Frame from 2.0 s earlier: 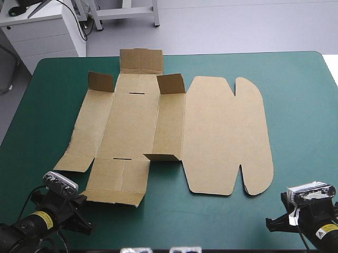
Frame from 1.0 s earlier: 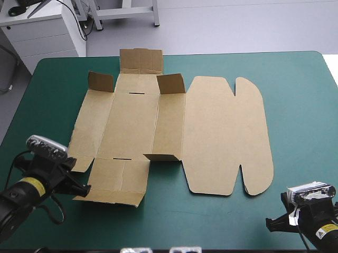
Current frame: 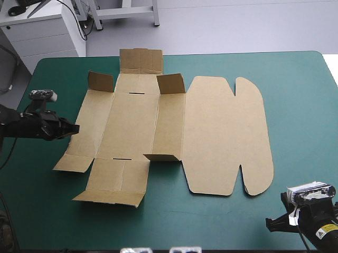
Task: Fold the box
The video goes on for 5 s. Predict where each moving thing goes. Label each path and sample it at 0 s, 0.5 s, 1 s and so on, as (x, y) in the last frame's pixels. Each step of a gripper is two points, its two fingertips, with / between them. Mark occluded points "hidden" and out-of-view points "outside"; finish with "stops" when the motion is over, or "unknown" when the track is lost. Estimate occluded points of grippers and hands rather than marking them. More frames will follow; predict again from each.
brown cardboard box: (169, 132) (169, 132) (169, 132) (170, 131) (171, 131) (173, 131) (185, 133) (206, 154) (198, 167) (207, 169) (203, 172)
left gripper: (76, 131)/(74, 130) (48, 138)/(43, 140) (67, 137)/(53, 147) (86, 137)/(71, 146) (101, 138)/(86, 145) (99, 139)/(94, 141) (115, 121)/(113, 122) (149, 105)/(147, 102) (164, 101)/(162, 98) (172, 102)/(171, 99) (170, 108)/(169, 105)

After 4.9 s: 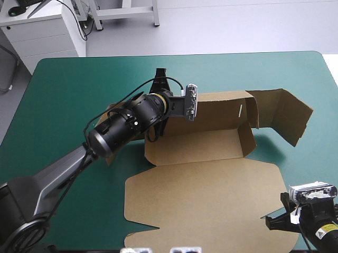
brown cardboard box: (204, 172) (192, 173) (192, 173) (191, 173) (191, 173) (191, 173) (187, 173) stops
left gripper: (172, 107)/(171, 104) (159, 115)/(159, 112) (158, 116)/(158, 113) (157, 117)/(157, 113) (157, 117)/(156, 114) (157, 117)/(156, 114) (155, 117)/(155, 114) stops
right gripper: (281, 198)/(284, 195) (277, 197)/(279, 193) (269, 153)/(271, 151) (260, 109)/(263, 107) (251, 84)/(253, 82) (252, 96)/(254, 94) (258, 104)/(260, 101) (261, 110)/(263, 108) (263, 117)/(265, 115) (266, 124)/(268, 122) (274, 130)/(276, 128)

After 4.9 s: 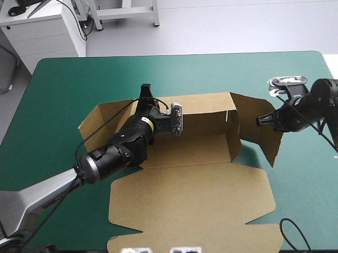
brown cardboard box: (189, 173) (185, 175) (184, 175) (185, 175) (185, 175) (184, 175) (181, 176) (180, 176) (180, 177) (178, 179) (176, 179)
right gripper: (274, 130)/(276, 128) (275, 131)/(277, 129) (274, 129)/(276, 126) (260, 112)/(262, 110) (247, 95)/(249, 93) (238, 92)/(240, 90) (239, 106)/(241, 104) (239, 119)/(241, 117) (233, 130)/(235, 127) (232, 134)/(234, 131) (230, 138)/(234, 133)

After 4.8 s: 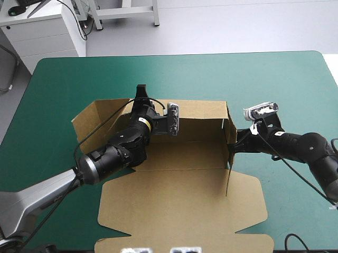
brown cardboard box: (176, 179) (175, 180) (173, 180) (167, 180) (167, 180) (166, 179) (166, 174) stops
left gripper: (149, 118)/(148, 114) (149, 118)/(148, 114) (149, 118)/(148, 114) (149, 118)/(148, 114) (147, 117)/(147, 114) (143, 116)/(142, 113) (139, 116)/(138, 113) stops
right gripper: (232, 136)/(234, 132) (228, 140)/(234, 134) (223, 145)/(235, 136) (224, 158)/(237, 146) (235, 145)/(246, 135) (249, 100)/(252, 97) (236, 99)/(239, 96) (228, 103)/(231, 100) (226, 113)/(229, 109) (223, 124)/(227, 119) (218, 133)/(224, 129)

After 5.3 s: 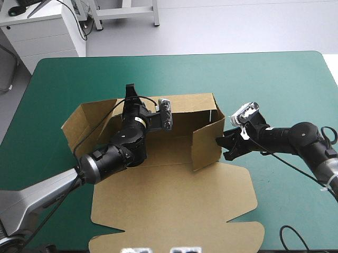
brown cardboard box: (165, 172) (165, 172) (165, 172) (165, 171) (172, 171) (180, 174) (184, 175) (184, 175) (183, 176) (188, 175) (191, 172)
left gripper: (139, 116)/(138, 113) (139, 116)/(139, 113) (140, 116)/(139, 113) (141, 116)/(140, 113) (150, 128)/(147, 111) (150, 139)/(145, 114) (136, 144)/(126, 118) (101, 141)/(86, 122) (56, 129)/(43, 117) (31, 115)/(25, 110) (30, 109)/(26, 107)
right gripper: (216, 140)/(223, 133) (208, 145)/(222, 133) (202, 139)/(219, 130) (211, 129)/(219, 125) (213, 126)/(219, 123) (213, 124)/(218, 122) (213, 124)/(218, 121) (213, 124)/(218, 121) (214, 126)/(219, 123) (219, 123)/(224, 120) (222, 118)/(227, 116)

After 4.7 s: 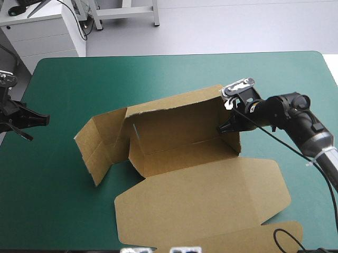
brown cardboard box: (191, 173) (190, 171) (190, 168) (189, 167) (189, 167) (189, 167) (200, 157) (217, 132) (221, 127) (216, 126) (215, 128)
left gripper: (26, 110)/(23, 108) (32, 109)/(28, 106) (37, 107)/(34, 105) (41, 106)/(39, 104) (41, 106)/(39, 104) (42, 107)/(40, 104) (43, 108)/(41, 105) (43, 108)/(41, 105) (59, 111)/(56, 109) (88, 111)/(86, 109) (105, 105)/(103, 103)
right gripper: (222, 120)/(227, 118) (222, 117)/(227, 115) (222, 113)/(227, 112) (221, 111)/(228, 110) (220, 117)/(234, 113) (221, 124)/(236, 121) (239, 113)/(245, 111) (269, 89)/(275, 87) (280, 80)/(285, 79) (277, 79)/(283, 78) (275, 80)/(281, 78)

